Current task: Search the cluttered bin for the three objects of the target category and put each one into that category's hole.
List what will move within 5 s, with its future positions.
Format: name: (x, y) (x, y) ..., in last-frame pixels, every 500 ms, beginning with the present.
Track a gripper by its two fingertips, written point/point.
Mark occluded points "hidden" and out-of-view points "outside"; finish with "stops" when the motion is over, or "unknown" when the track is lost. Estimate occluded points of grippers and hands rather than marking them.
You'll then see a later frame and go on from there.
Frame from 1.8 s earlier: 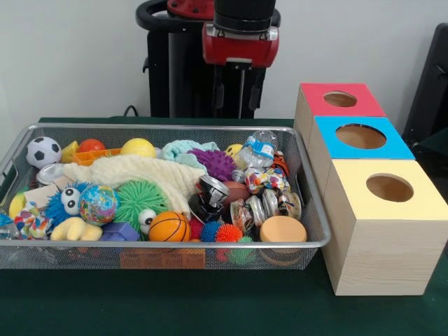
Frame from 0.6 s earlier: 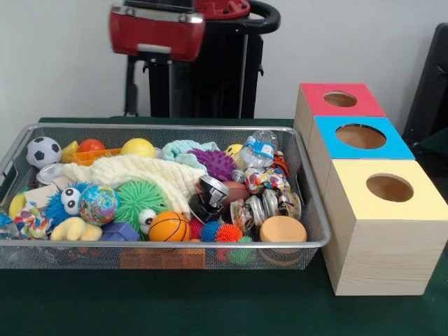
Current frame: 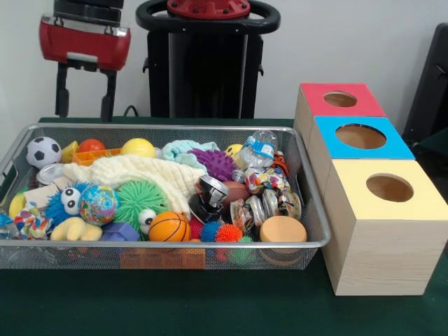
gripper: (96, 120)/(63, 116) (166, 165)/(137, 165) (189, 184)/(163, 187) (162, 179)/(134, 181) (160, 152)/(131, 154) (151, 162)/(120, 165) (105, 157)/(72, 160) (45, 154)/(7, 154) (32, 195)/outside (62, 239)/(28, 241) (65, 245)/(32, 247)

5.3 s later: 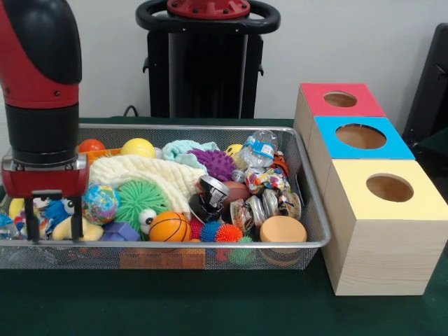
crumpled colorful paper: (32, 223) (32, 223) (32, 223) (31, 224) (32, 224) (35, 228) (34, 232) (32, 232) (33, 232) stops
gripper: (69, 240)/(36, 243) (87, 222)/(56, 225) (91, 214)/(60, 217) (65, 210)/(35, 212) (43, 205)/(13, 206) (65, 217)/(37, 219) (60, 234)/(31, 237) (52, 240)/(23, 242) (50, 242)/(21, 244) (35, 243)/(35, 243) (35, 243)/(35, 243)

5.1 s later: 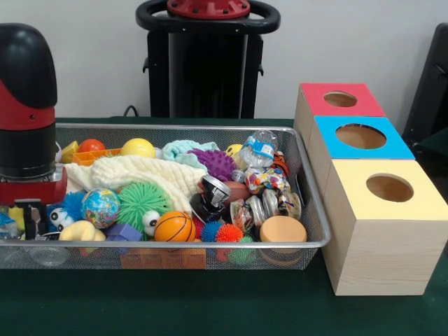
crumpled colorful paper: (35, 230) (43, 217) (55, 158) (78, 114) (117, 80) (197, 76) (276, 73) (278, 76) (258, 76) (270, 78) (312, 85)
blue spiky toy with eyes: (70, 214) (71, 211) (69, 211) (67, 209) (60, 198) (166, 195) (272, 192) (272, 193) (265, 190) (268, 188) (281, 181)
globe ball: (100, 208) (102, 207) (100, 208) (102, 208) (104, 208) (87, 215) (70, 221) stops
pale yellow plush toy: (82, 234) (84, 235) (91, 243) (90, 244) (87, 249) stops
small orange basketball: (175, 230) (175, 230) (175, 230) (175, 230) (175, 230) (186, 230) (197, 229) stops
gripper: (36, 243)/(36, 243) (42, 218)/(42, 218) (48, 159)/(48, 159) (65, 115)/(65, 115) (127, 69)/(127, 69) (218, 57)/(218, 57) (286, 67)/(286, 67) (282, 69)/(282, 69) (260, 68)/(260, 68) (259, 68)/(259, 68) (322, 78)/(322, 78)

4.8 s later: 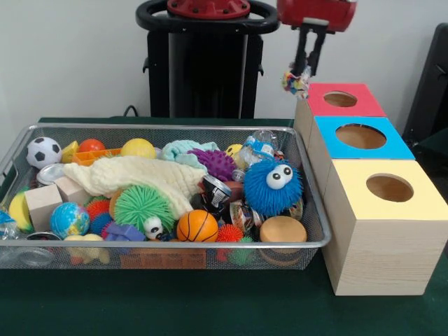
crumpled colorful paper: (296, 83) (337, 90) (341, 111) (355, 129) (384, 120) (435, 108) (447, 148) (434, 169) (426, 159) (419, 134) (413, 125)
blue spiky toy with eyes: (272, 187) (295, 173) (293, 172) (293, 174) (297, 179) (300, 190) (302, 184) (302, 184) (296, 213) (299, 219) (302, 218)
gripper: (296, 73)/(296, 73) (339, 82)/(339, 82) (346, 105)/(346, 105) (356, 131)/(356, 131) (387, 120)/(387, 120) (440, 105)/(440, 105) outside (439, 174)/(439, 174) (428, 164)/(428, 164) (420, 130)/(420, 130) (414, 116)/(414, 116)

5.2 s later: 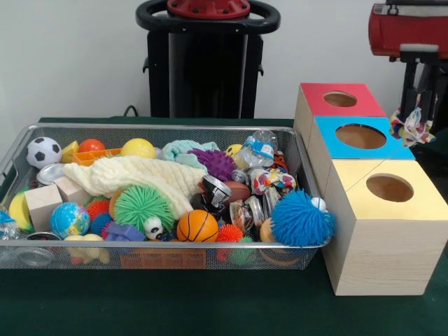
crumpled colorful paper: (411, 126) (402, 132) (391, 136) (389, 154) (387, 174) (387, 174) (387, 174) (387, 174) (387, 174) (390, 180) (391, 186)
blue spiky toy with eyes: (302, 218) (301, 218) (300, 218) (297, 220) (293, 221) stops
gripper: (405, 121)/(405, 121) (397, 127)/(397, 127) (390, 130)/(389, 130) (405, 131)/(371, 128) (407, 130)/(374, 127) (406, 132)/(373, 129) (398, 150)/(365, 146) (379, 152)/(379, 152) (383, 154)/(383, 154) (392, 175)/(392, 175) (405, 203)/(405, 203)

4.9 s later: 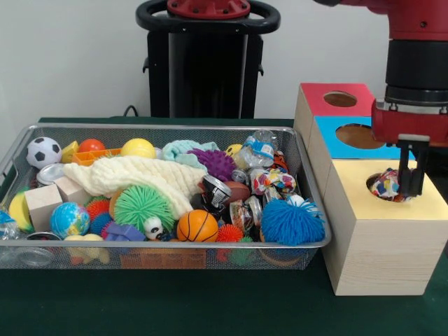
gripper: (403, 191)/(403, 191) (405, 203)/(405, 203) (403, 203)/(403, 203) (376, 200)/(376, 200) (353, 190)/(353, 190) (362, 180)/(362, 180) (374, 173)/(374, 173) (370, 184)/(370, 184) (374, 191)/(374, 191) (370, 183)/(370, 183) (378, 172)/(346, 168)

